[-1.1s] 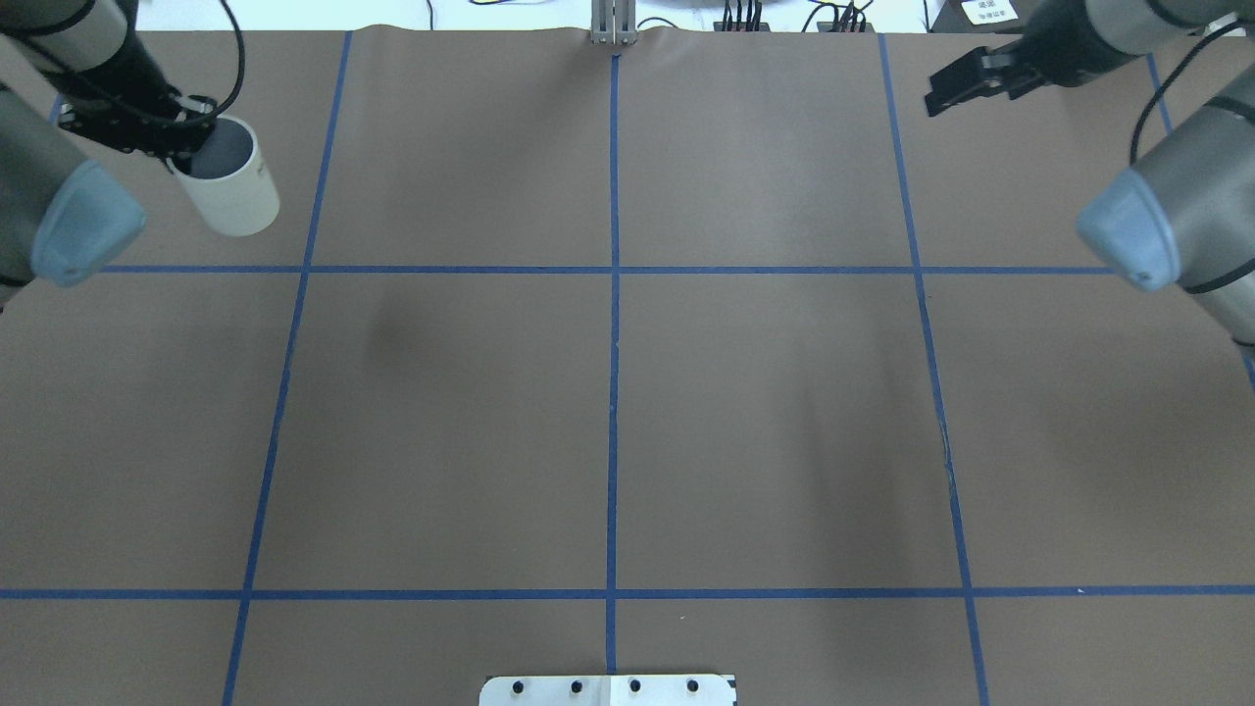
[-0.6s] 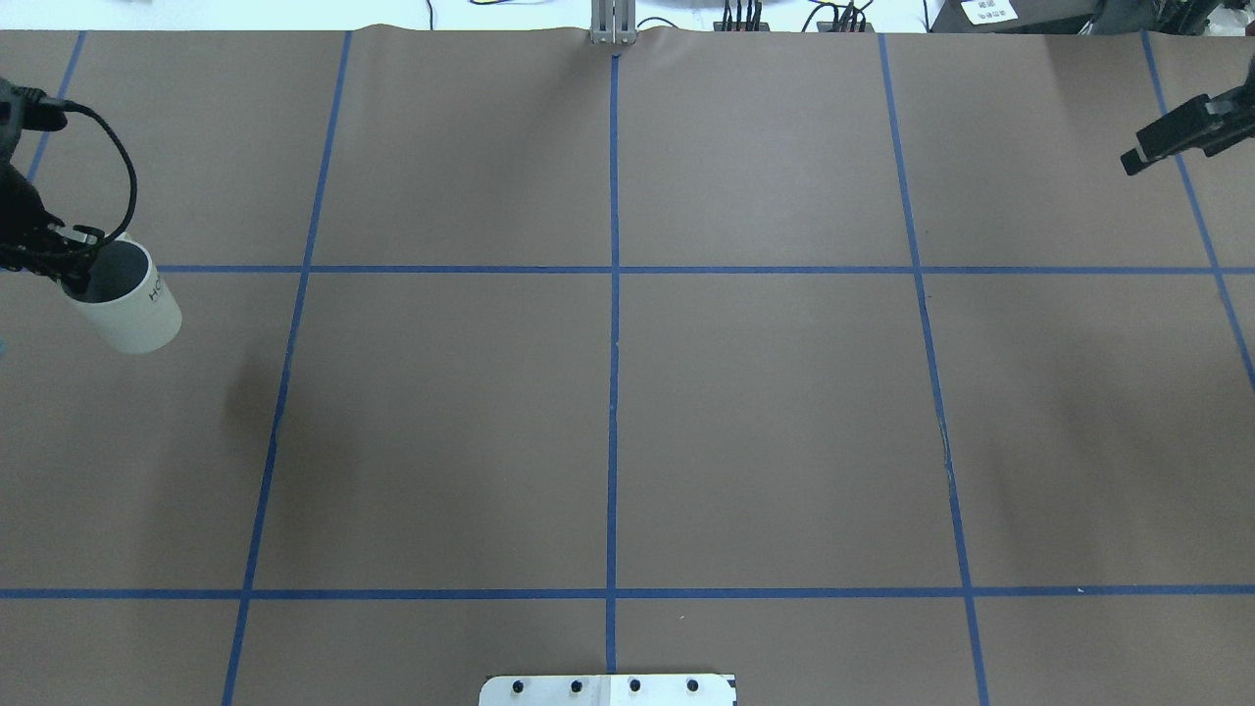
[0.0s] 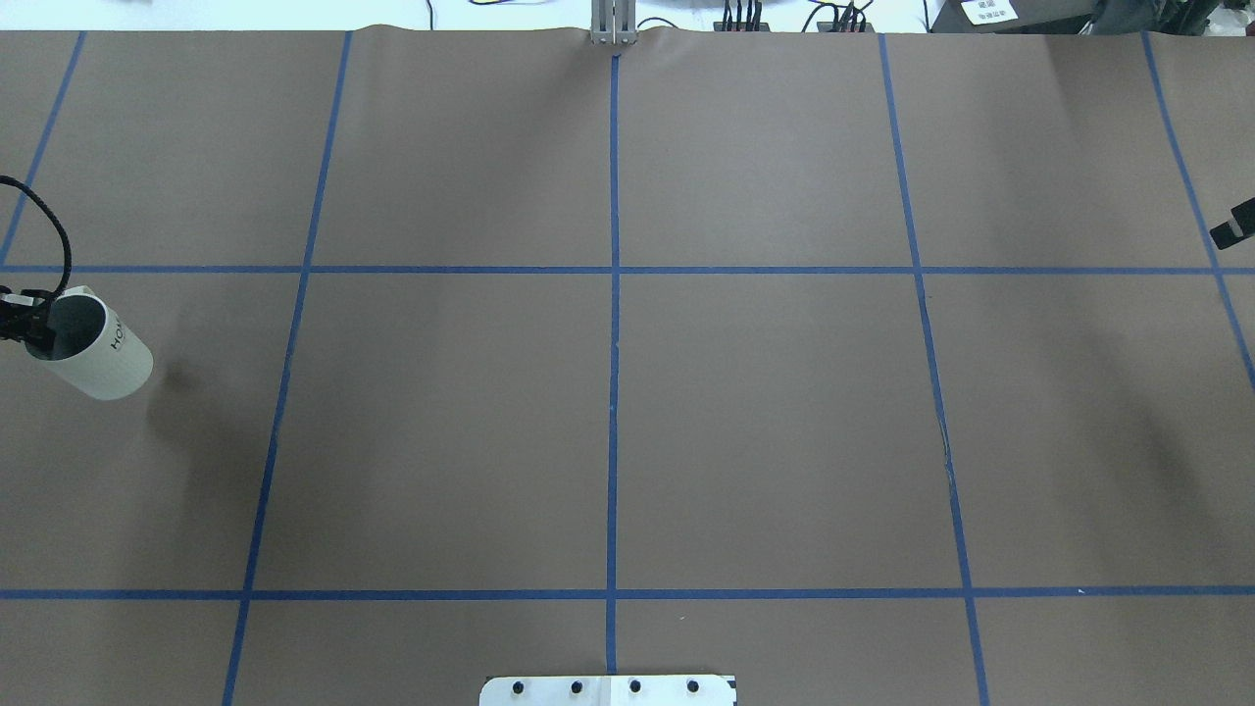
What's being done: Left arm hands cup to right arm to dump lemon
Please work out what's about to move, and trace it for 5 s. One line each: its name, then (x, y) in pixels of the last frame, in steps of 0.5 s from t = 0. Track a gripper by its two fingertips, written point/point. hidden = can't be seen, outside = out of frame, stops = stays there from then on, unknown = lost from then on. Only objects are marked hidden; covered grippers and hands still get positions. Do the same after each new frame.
white mug: (92, 343) (95, 359) (101, 375) stops
robot's left gripper: (49, 343)/(54, 343) (52, 358)/(56, 357) (47, 369)/(85, 368) (21, 352)/(97, 359) outside/(13, 302) outside outside outside outside outside outside
robot's right gripper: (1214, 243)/outside (1230, 255)/outside (1228, 254)/outside (1234, 263)/outside outside outside outside outside outside outside outside

